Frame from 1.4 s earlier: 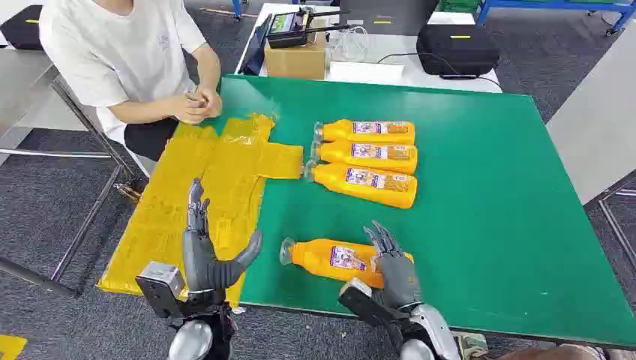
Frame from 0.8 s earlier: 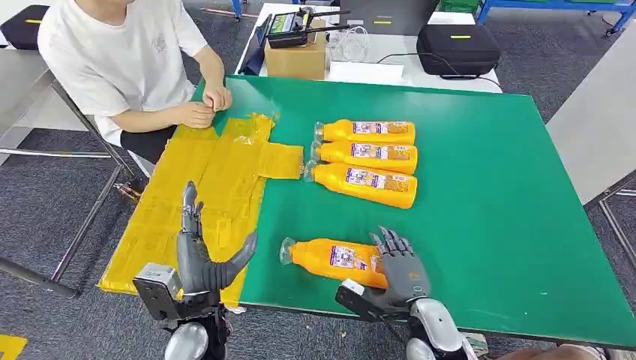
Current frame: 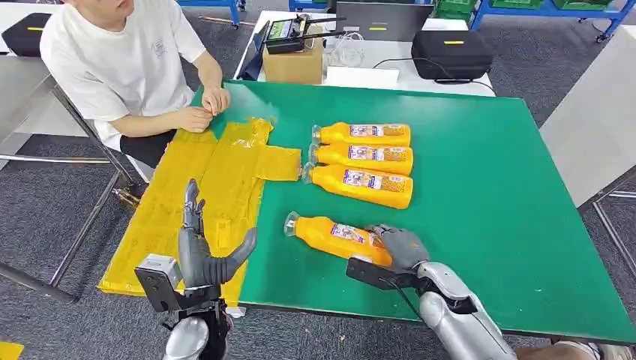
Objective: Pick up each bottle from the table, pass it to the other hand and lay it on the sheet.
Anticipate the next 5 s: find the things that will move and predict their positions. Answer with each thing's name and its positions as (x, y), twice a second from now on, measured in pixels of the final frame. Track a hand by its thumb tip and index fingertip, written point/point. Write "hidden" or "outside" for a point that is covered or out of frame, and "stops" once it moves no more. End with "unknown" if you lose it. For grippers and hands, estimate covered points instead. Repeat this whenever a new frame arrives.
orange detergent bottle: (346, 242) (368, 218) (391, 194) (352, 198) (287, 220) (256, 232) (242, 238) (246, 236) (253, 231) (258, 225) (249, 217)
orange detergent bottle: (360, 184) (361, 184) (362, 184) (363, 184) (363, 184) (363, 184) (363, 184) (363, 184) (363, 184) (365, 190) (375, 219)
left robot hand: (253, 230)/(193, 180) (276, 253)/(230, 192) (298, 275)/(267, 204) (309, 294)/(292, 213) (309, 284)/(297, 196) (296, 270)/(282, 194) (278, 267)/(261, 213) (272, 259)/(257, 213) (269, 249)/(257, 208) (263, 241)/(255, 202) (246, 238)/(245, 195)
right robot hand: (366, 261)/(367, 229) (374, 249)/(390, 215) (382, 238)/(413, 201) (353, 249)/(382, 203) (308, 277)/(325, 214) (284, 295)/(295, 220) (269, 304)/(280, 225) (300, 299)/(315, 223) (342, 291)/(363, 219) (374, 283)/(400, 215) (368, 278)/(391, 209)
human hand on the left: (207, 110)/(212, 117) (206, 110)/(211, 117) (205, 110)/(211, 117) (205, 109)/(211, 117) (205, 109)/(211, 117) (204, 109)/(210, 117) (204, 108)/(210, 116) (218, 106)/(227, 109) (236, 105)/(250, 102) (263, 116)/(279, 110) (323, 177)/(338, 182)
human hand on the right: (206, 102)/(214, 113) (205, 102)/(213, 113) (204, 102)/(213, 113) (204, 101)/(213, 113) (203, 101)/(212, 113) (202, 101)/(211, 113) (202, 100)/(211, 112) (208, 102)/(217, 114) (216, 106)/(226, 118) (223, 110)/(233, 120) (227, 111)/(237, 120)

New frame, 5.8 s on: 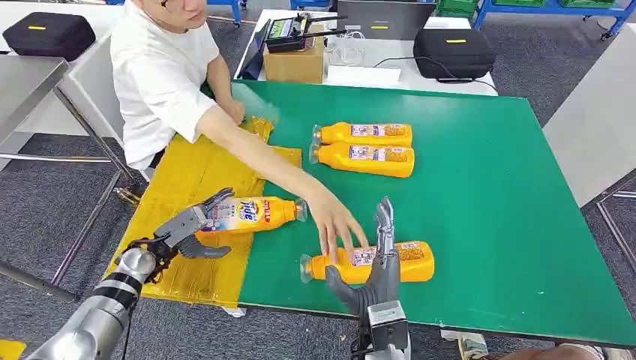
orange detergent bottle: (243, 215) (242, 217) (198, 148) stops
orange detergent bottle: (371, 264) (373, 271) (373, 271) (373, 271) (369, 269) (363, 263) (360, 255) (360, 238) (361, 219) (352, 221) (335, 238)
left robot hand: (229, 250)/(232, 190) (243, 222)/(205, 159) (188, 207)/(109, 141) (214, 228)/(144, 147) (245, 246)/(187, 150) (253, 244)/(199, 147) (255, 241)/(202, 145) (272, 249)/(225, 160) (293, 260)/(255, 179) (301, 262)/(269, 181) (302, 258)/(274, 172)
right robot hand: (330, 269)/(380, 204) (314, 280)/(364, 219) (388, 314)/(394, 256) (405, 310)/(410, 250) (401, 298)/(405, 240) (399, 283)/(395, 235) (399, 269)/(392, 231) (386, 264)/(391, 226) (370, 260)/(390, 222) (344, 265)/(370, 229) (311, 276)/(338, 243)
human hand on the left: (350, 234)/(367, 247) (244, 204)/(263, 211) (210, 130)/(210, 142) (205, 115)/(207, 126) (201, 108)/(206, 114) (199, 111)/(204, 117) (201, 114)/(206, 120) (201, 113)/(206, 119) (201, 110)/(206, 116) stops
human hand on the right: (229, 116)/(237, 124) (224, 119)/(233, 127) (219, 115)/(226, 125) (206, 104)/(214, 113) (200, 99)/(208, 108) (199, 103)/(207, 113) (200, 107)/(208, 118) (200, 105)/(208, 116) stops

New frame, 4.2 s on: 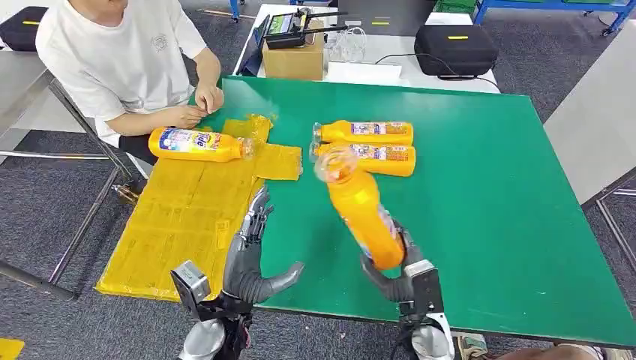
orange detergent bottle: (362, 211) (345, 228) (329, 245) (318, 248) (316, 248) (307, 241) (296, 250) (289, 254) (289, 249) (288, 244) (292, 236)
left robot hand: (301, 265)/(266, 187) (302, 260)/(271, 178) (302, 256)/(276, 169) (306, 262)/(273, 170) (305, 271)/(267, 180) (310, 287)/(276, 195) (312, 286)/(284, 193) (312, 283)/(284, 195) (308, 278)/(274, 206) (304, 273)/(264, 217) (309, 263)/(282, 207)
right robot hand: (364, 259)/(390, 221) (331, 270)/(357, 235) (298, 281)/(325, 249) (285, 290)/(311, 255) (287, 291)/(312, 255) (293, 283)/(315, 244) (291, 288)/(303, 228) (289, 291)/(296, 222) (286, 291)/(298, 229) (284, 290)/(301, 237) (280, 290)/(308, 231)
human hand on the left: (201, 109)/(206, 115) (199, 109)/(204, 115) (198, 108)/(203, 115) (198, 107)/(203, 114) (198, 106)/(204, 113) (193, 104)/(199, 111) (196, 107)/(203, 112) (194, 103)/(200, 108) (181, 89)/(186, 96) (168, 74)/(172, 84) (151, 59)/(157, 63)
human hand on the right: (199, 101)/(208, 111) (199, 101)/(208, 112) (199, 101)/(208, 112) (199, 101)/(207, 112) (196, 98)/(203, 108) (190, 95)/(196, 105) (192, 96)/(198, 106) (191, 98)/(198, 108) (188, 99)/(194, 110) (185, 100)/(191, 111) (154, 125)/(148, 132)

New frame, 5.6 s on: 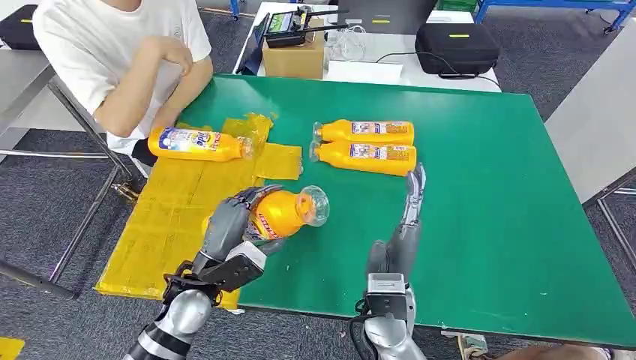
orange detergent bottle: (264, 217) (236, 228) (207, 240) (202, 229) (197, 219) (193, 207) (192, 186) (192, 170) stops
orange detergent bottle: (365, 158) (367, 170) (370, 181) (359, 209) (349, 236) (340, 257) (338, 251) (336, 243) (335, 230) (336, 221) (353, 201)
left robot hand: (278, 242)/(281, 187) (261, 245)/(260, 195) (243, 249)/(238, 203) (215, 231)/(164, 188) (187, 212)/(89, 172) (167, 198)/(34, 159) (183, 199)/(60, 152) (198, 200)/(85, 147) (210, 199)/(106, 144) (222, 203)/(134, 146) (241, 222)/(182, 167)
right robot hand: (378, 243)/(411, 173) (382, 248)/(414, 175) (387, 253)/(417, 177) (368, 267)/(394, 197) (350, 282)/(370, 217) (338, 291)/(352, 231) (349, 277)/(360, 224) (358, 264)/(364, 218) (359, 252)/(357, 218) (358, 251)/(361, 214) (360, 252)/(382, 207)
human hand on the left: (181, 60)/(186, 74) (266, 113)/(277, 123) (352, 167)/(368, 173) (295, 177)/(308, 186) (238, 187)/(249, 199) (186, 191)/(194, 205) (155, 169)/(158, 181) (132, 152)/(131, 163) (140, 154)/(138, 164) stops
human hand on the right: (159, 130)/(151, 138) (167, 123)/(160, 133) (176, 115)/(168, 128) (170, 119)/(163, 132) (164, 123)/(157, 135) (158, 127)/(152, 139) (155, 132)/(149, 144) (151, 136)/(145, 149) (149, 139)/(143, 152) (152, 139)/(146, 152) (152, 135)/(146, 148)

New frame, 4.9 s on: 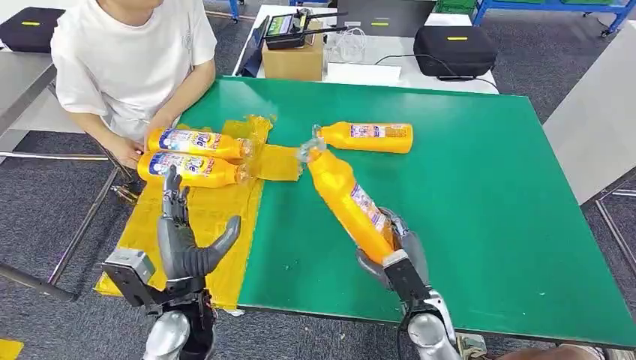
orange detergent bottle: (351, 204) (361, 189) (275, 223) (266, 229) (256, 235) (255, 234) (258, 219) (248, 208) (216, 238) (191, 242) (195, 242)
orange detergent bottle: (365, 136) (365, 136) (365, 136) (365, 136) (365, 136) (365, 136) (365, 136) (365, 136) (364, 144) (361, 186) (347, 237)
left robot hand: (237, 218)/(173, 167) (261, 241)/(218, 169) (280, 255)/(254, 173) (284, 258)/(271, 183) (284, 263)/(271, 194) (281, 262)/(267, 196) (279, 242)/(255, 184) (267, 230)/(242, 175) (235, 260)/(237, 213) (221, 263)/(215, 216) (230, 273)/(219, 214)
right robot hand: (360, 254)/(381, 209) (360, 245)/(390, 202) (301, 272)/(317, 213) (285, 280)/(299, 210) (275, 288)/(286, 209) (274, 287)/(291, 210) (276, 282)/(299, 204) (303, 276)/(306, 206) (320, 270)/(317, 207) (333, 272)/(330, 210) (336, 271)/(334, 210)
human hand on the left: (141, 152)/(140, 164) (141, 151)/(140, 163) (143, 150)/(141, 163) (144, 150)/(142, 162) (144, 149)/(142, 162) (144, 149)/(142, 162) (159, 139)/(158, 150) (229, 91)/(238, 90) (329, 129)/(347, 122) (337, 166)/(353, 163) (284, 153)/(299, 150)
human hand on the right: (152, 135)/(146, 148) (151, 134)/(145, 148) (151, 134)/(145, 148) (152, 134)/(146, 148) (152, 134)/(146, 147) (152, 134)/(146, 147) (153, 134)/(147, 148) (153, 135)/(144, 150) (153, 135)/(144, 150) outside (165, 131)/(158, 142)

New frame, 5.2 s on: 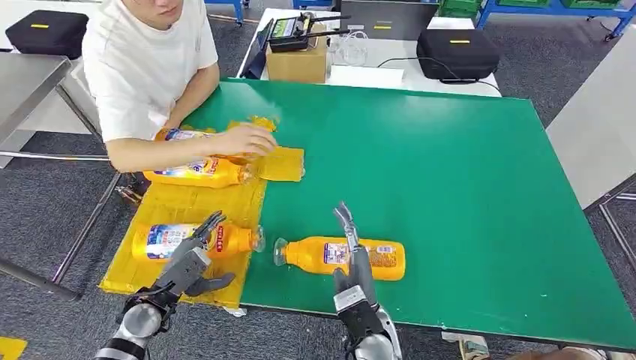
orange detergent bottle: (197, 242) (187, 216) (180, 195) stops
orange detergent bottle: (342, 258) (342, 258) (347, 258) (373, 259) (378, 259) (378, 252) (384, 243) (393, 234) (395, 216) (404, 182) (313, 170)
left robot hand: (234, 276)/(221, 213) (220, 246)/(179, 187) (210, 222)/(146, 168) (216, 231)/(150, 170) (234, 243)/(173, 174) (244, 250)/(188, 177) (245, 251)/(191, 178) (246, 250)/(192, 175) (257, 256)/(210, 189) (263, 250)/(212, 180) (276, 241)/(238, 164)
right robot hand: (338, 271)/(336, 210) (326, 281)/(336, 221) (325, 293)/(344, 234) (371, 309)/(380, 248) (386, 293)/(394, 238) (391, 280)/(398, 231) (401, 272)/(404, 229) (411, 263)/(413, 225) (393, 256)/(418, 217) (381, 228)/(426, 197) (312, 220)/(342, 168)
human hand on the left: (262, 148)/(277, 145) (193, 165)/(198, 179) (136, 177)/(134, 202) (133, 170)/(127, 185) (146, 145)/(144, 158) (150, 140)/(147, 154) (150, 142)/(147, 157) (149, 144)/(147, 159) (147, 140)/(145, 156) stops
human hand on the right: (165, 131)/(158, 142) (162, 131)/(155, 143) (158, 131)/(152, 144) (151, 134)/(146, 148) stops

